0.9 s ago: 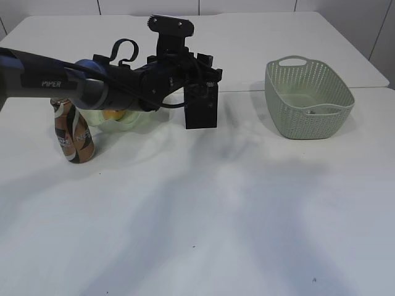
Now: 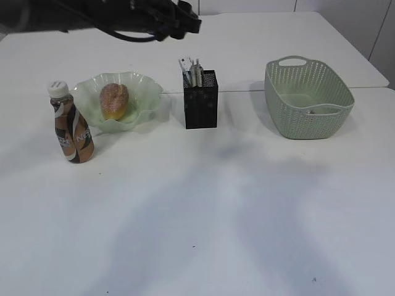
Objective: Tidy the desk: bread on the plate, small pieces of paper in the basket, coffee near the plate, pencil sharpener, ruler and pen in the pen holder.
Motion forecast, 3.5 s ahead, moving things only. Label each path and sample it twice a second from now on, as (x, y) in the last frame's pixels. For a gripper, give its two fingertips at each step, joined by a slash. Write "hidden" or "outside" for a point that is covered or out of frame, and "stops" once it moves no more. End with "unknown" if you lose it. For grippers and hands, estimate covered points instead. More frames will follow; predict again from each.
robot's left gripper: (168, 12)/(188, 17) outside/(85, 2) outside outside stops

